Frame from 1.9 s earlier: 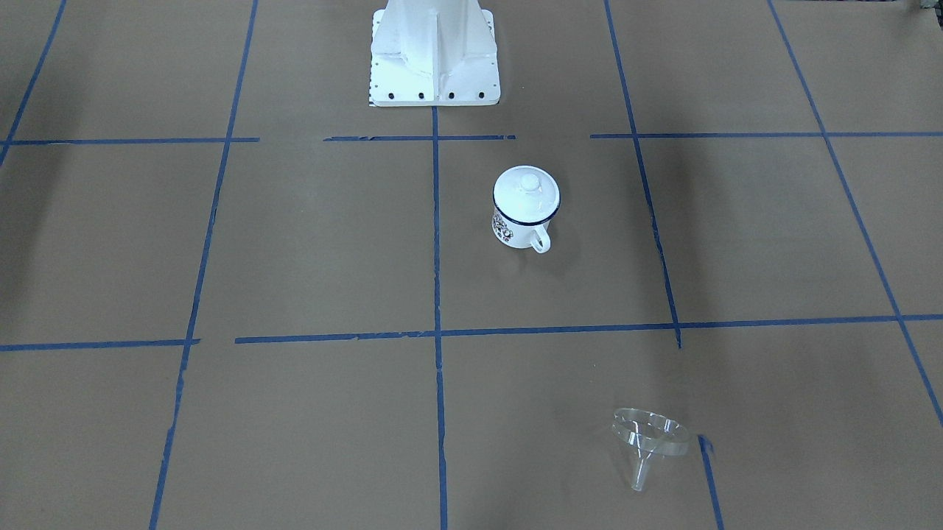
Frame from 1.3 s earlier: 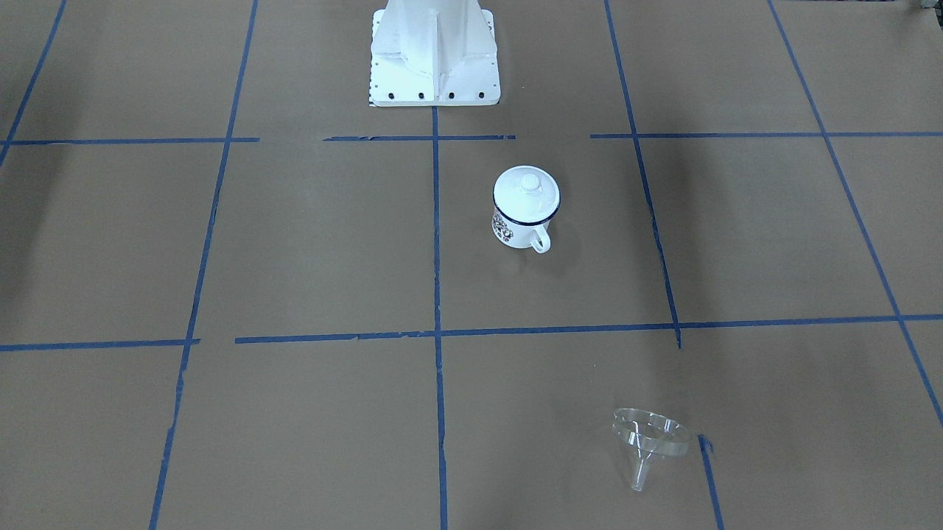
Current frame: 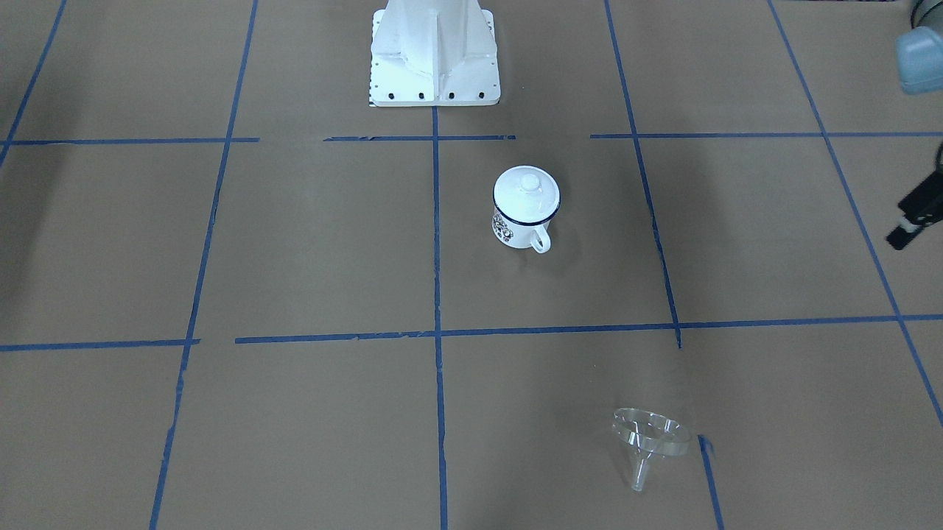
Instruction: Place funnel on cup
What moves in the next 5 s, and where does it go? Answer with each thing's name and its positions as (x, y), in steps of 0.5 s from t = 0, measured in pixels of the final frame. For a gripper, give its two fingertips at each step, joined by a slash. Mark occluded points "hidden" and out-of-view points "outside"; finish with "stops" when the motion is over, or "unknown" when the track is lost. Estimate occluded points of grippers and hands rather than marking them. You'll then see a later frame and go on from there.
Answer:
white round lid: (526, 191) (526, 191) (526, 191) (526, 191) (526, 191) (526, 191) (526, 191) (527, 186) (529, 175) (559, 184) (594, 196)
robot's left gripper: (932, 249)/(878, 245) (719, 238)/(668, 245) (576, 200)/(522, 213) (552, 184)/(500, 196) (556, 184)/(507, 196) (555, 184)/(507, 195) (543, 186)/(513, 193) (538, 186)/(516, 191) (539, 174)/(519, 178) (595, 123)/(574, 125) (646, 157)/(627, 158)

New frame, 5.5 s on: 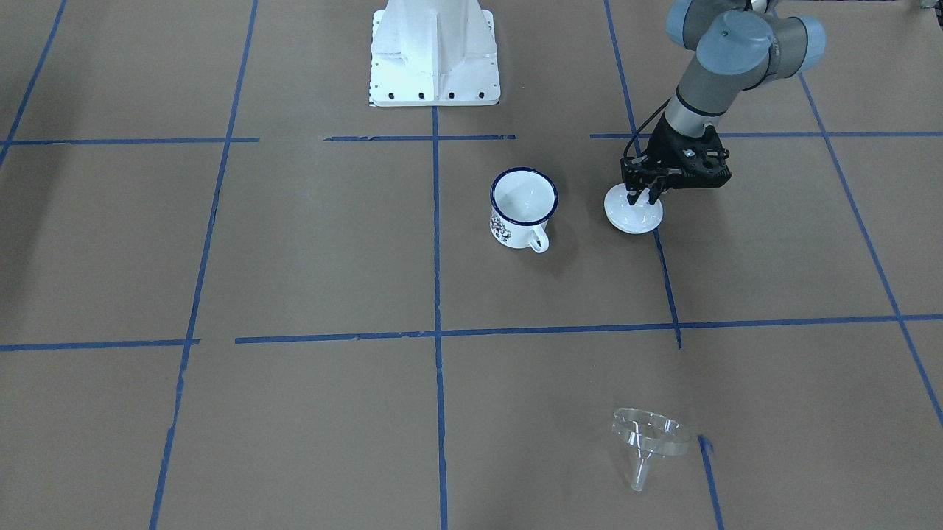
robot's left gripper: (645, 205)/(628, 205) (646, 206)/(625, 206) (661, 198)/(616, 199) (656, 207)/(608, 210) (660, 236)/(622, 253) (650, 315)/(636, 342) (652, 376)/(658, 410) (661, 421)/(674, 458) (660, 437)/(673, 473) (660, 455)/(663, 465) (652, 458)/(653, 460)

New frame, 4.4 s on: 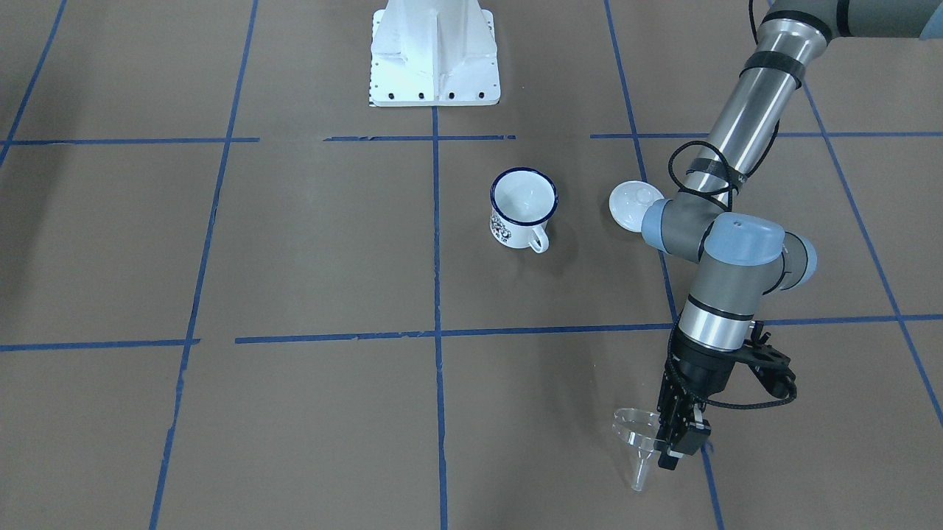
clear funnel: (648, 440) (644, 438) (626, 408) (604, 328) (562, 226) (520, 152) (523, 177) (525, 189) stops
robot's left gripper: (660, 452)/(665, 467) (655, 459)/(655, 461) (637, 431)/(638, 433) (591, 315)/(591, 317) (515, 186)/(513, 188) (484, 169)/(482, 171) (507, 195)/(505, 197) (509, 204)/(506, 206) (506, 208)/(504, 209) (504, 212)/(502, 213) (510, 208)/(495, 218)

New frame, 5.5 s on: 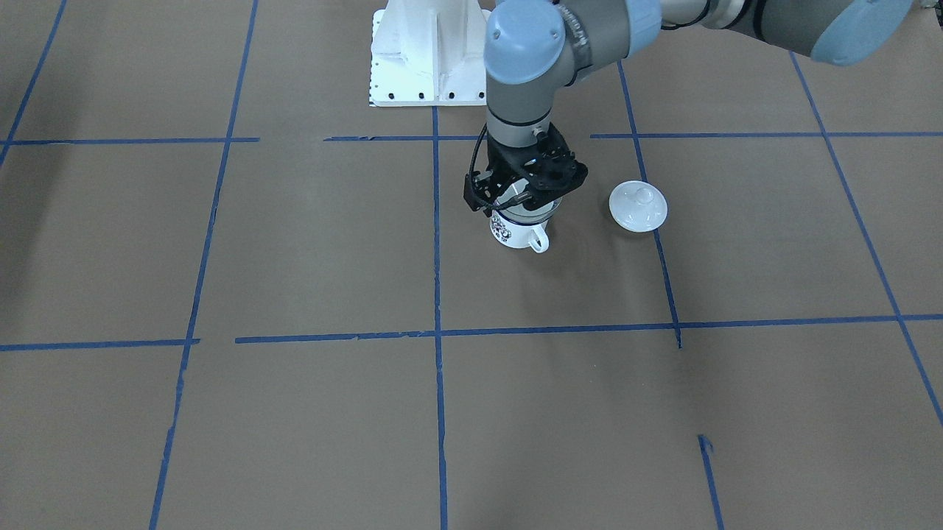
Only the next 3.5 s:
robot's left gripper: (539, 187)/(491, 211) (671, 176)/(610, 184) (892, 185)/(823, 180) outside outside stops

